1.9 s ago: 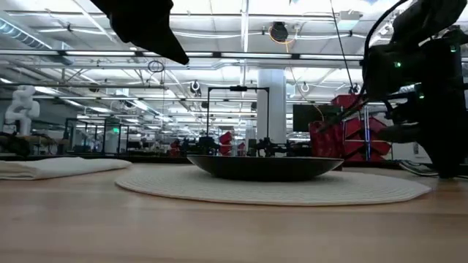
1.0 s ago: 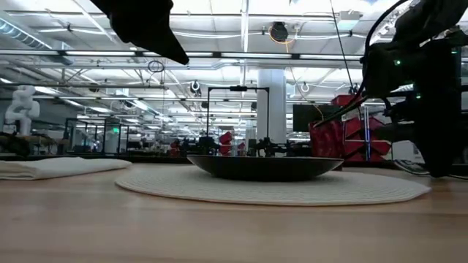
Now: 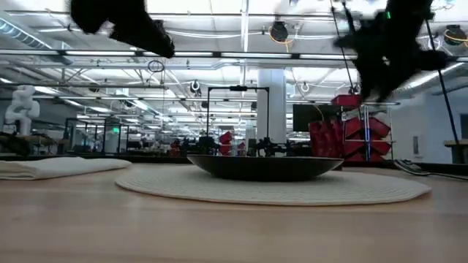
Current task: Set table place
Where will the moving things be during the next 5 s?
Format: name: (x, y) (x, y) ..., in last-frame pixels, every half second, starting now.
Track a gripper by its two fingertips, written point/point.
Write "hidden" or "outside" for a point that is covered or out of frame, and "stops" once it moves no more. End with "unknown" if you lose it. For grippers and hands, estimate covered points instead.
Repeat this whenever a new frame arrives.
left gripper: (169, 58)/(173, 52) outside outside outside outside outside outside (4, 188)/(10, 185) (4, 189)/(10, 185) (2, 164)/(7, 161) (0, 126)/(4, 122)
right gripper: (363, 101)/(380, 102) outside outside outside outside outside outside (85, 136)/(115, 136) (94, 174)/(126, 173) (101, 193)/(133, 195) (103, 188)/(133, 194)

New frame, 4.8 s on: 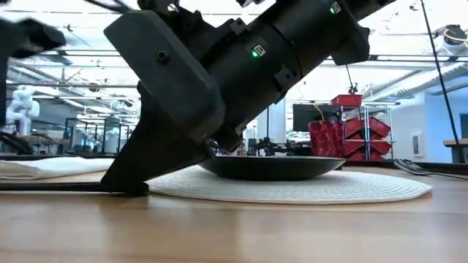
dark table knife: (72, 188) (71, 188) (69, 188) (71, 186) (73, 185) (104, 167) (249, 87) (350, 78) (336, 98) (334, 70) (343, 67)
left gripper: (0, 126)/(4, 122) outside outside outside outside (0, 172)/(4, 168) outside outside outside outside outside
right gripper: (105, 188)/(135, 194) (100, 188)/(129, 194) (95, 187)/(124, 194) (99, 189)/(120, 196) (103, 190)/(116, 197) (141, 170)/(147, 176) (310, 66)/(320, 63) (397, 47)/(404, 46) (374, 58)/(381, 57) (361, 46)/(367, 46) (367, 51)/(373, 50)

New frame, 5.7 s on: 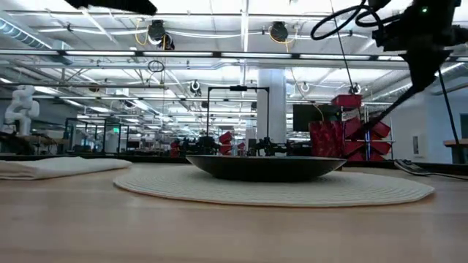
dark table knife: (380, 119) (393, 119) (424, 124) (420, 144) (415, 163) (418, 166) (421, 170) (420, 172) (420, 175) stops
left gripper: (152, 15)/(156, 10) (164, 35)/(168, 31) (163, 37)/(167, 31) (158, 30)/(162, 24) (152, 23)/(156, 18) stops
right gripper: (415, 90)/(422, 89) (437, 80)/(445, 79) (466, 90)/(467, 88) (463, 126)/(467, 123) (461, 162)/(467, 159) (463, 169)/(467, 166) (466, 175)/(467, 173) (467, 180)/(467, 177) (461, 180)/(467, 178) (428, 150)/(444, 147) (405, 168)/(418, 168)

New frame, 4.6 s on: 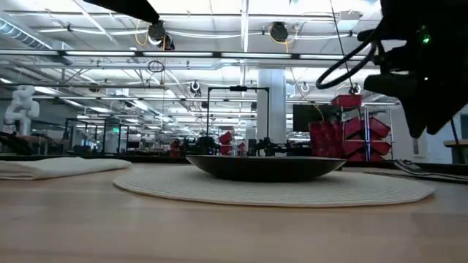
right gripper: (415, 137)/(432, 134) (402, 176)/(415, 176) (404, 176)/(415, 176) (405, 171)/(417, 171) (410, 178)/(422, 178) (410, 176)/(422, 175) (411, 169)/(424, 168) (411, 161)/(426, 161) (416, 161)/(432, 161) (428, 178)/(445, 175) (421, 178)/(435, 176)

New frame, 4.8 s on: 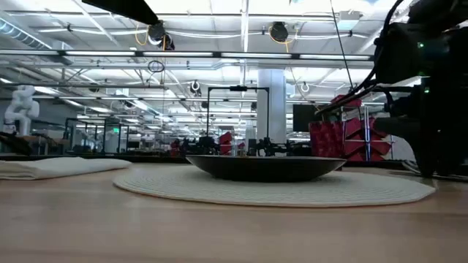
dark table knife: (430, 177) (423, 178) (420, 178) (420, 178) (424, 178) (439, 179) (437, 179) (426, 178) (420, 178) stops
right gripper: (426, 178)/(443, 175) (414, 178)/(423, 176) (404, 178)/(413, 176) (401, 177)/(414, 176) (401, 172)/(418, 171) (414, 158)/(432, 159) (420, 178)/(439, 177) (415, 178)/(428, 176) (411, 178)/(424, 176) (415, 165)/(431, 164) (428, 158)/(446, 157)

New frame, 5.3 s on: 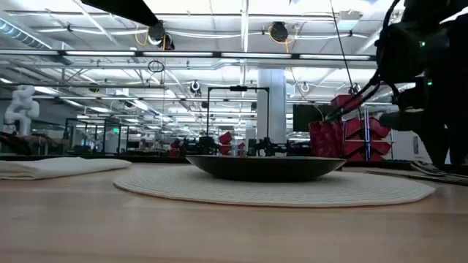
right gripper: (439, 167)/(457, 167) (448, 176)/(465, 175) (450, 179)/(463, 177) (450, 178)/(460, 177) (449, 178)/(459, 177) (443, 172)/(456, 170) (436, 164)/(452, 161) (434, 160)/(452, 157) (449, 171)/(467, 169) (465, 173)/(467, 170) (467, 174)/(467, 172)

